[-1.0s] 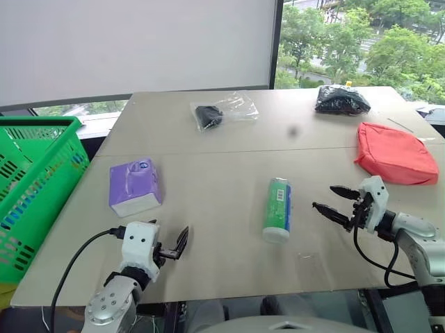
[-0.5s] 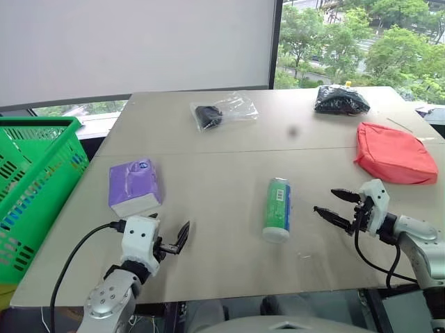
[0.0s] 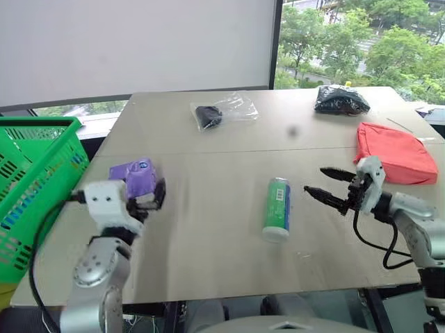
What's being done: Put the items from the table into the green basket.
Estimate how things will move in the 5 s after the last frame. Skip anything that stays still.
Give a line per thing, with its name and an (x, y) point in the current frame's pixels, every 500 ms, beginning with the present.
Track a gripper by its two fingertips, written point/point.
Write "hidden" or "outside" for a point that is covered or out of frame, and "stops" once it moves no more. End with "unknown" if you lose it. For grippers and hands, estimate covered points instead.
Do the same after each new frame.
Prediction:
purple tissue pack: (136, 187) (138, 185) (142, 183) (111, 169) (3, 149) hidden hidden hidden hidden hidden hidden
green-labelled plastic bag roll: (278, 210) (278, 210) (278, 210) (279, 210) (282, 211) (282, 210) (272, 208) (268, 210) (264, 210) (257, 206) (238, 173)
left gripper: (163, 178)/(121, 182) (138, 193)/(115, 203) (143, 192)/(134, 206) (132, 187)/(145, 205) outside outside (204, 198)/(188, 177) (201, 219)/(188, 193) (206, 225)/(195, 197) (204, 225)/(192, 197) (215, 196)/(201, 178)
right gripper: (304, 187)/(320, 169) (274, 192)/(284, 161) (263, 193)/(272, 157) (258, 188)/(267, 152) (244, 170)/(250, 132) (249, 180)/(258, 149) (263, 199)/(275, 182) (254, 205)/(274, 196) (254, 210)/(269, 196) (253, 213)/(263, 199) (232, 175)/(244, 165)

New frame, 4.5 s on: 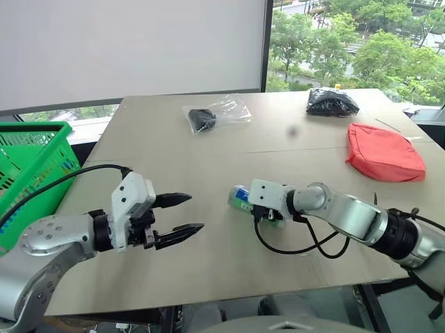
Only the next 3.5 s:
green-labelled plastic bag roll: (257, 206) (238, 173) (219, 140) (175, 128) (109, 123) (44, 118) hidden hidden
left gripper: (204, 225)/(192, 197) (215, 196)/(201, 178) (226, 168)/(210, 159) (192, 155)/(173, 150) (128, 146)/(108, 145) (64, 137)/(43, 139) outside outside
right gripper: (253, 213)/(263, 199) (232, 175)/(244, 165) (211, 137)/(225, 130) (213, 137)/(225, 125) (224, 153)/(233, 130) (236, 170)/(241, 136) (234, 164)/(241, 128) (233, 160)/(242, 122)

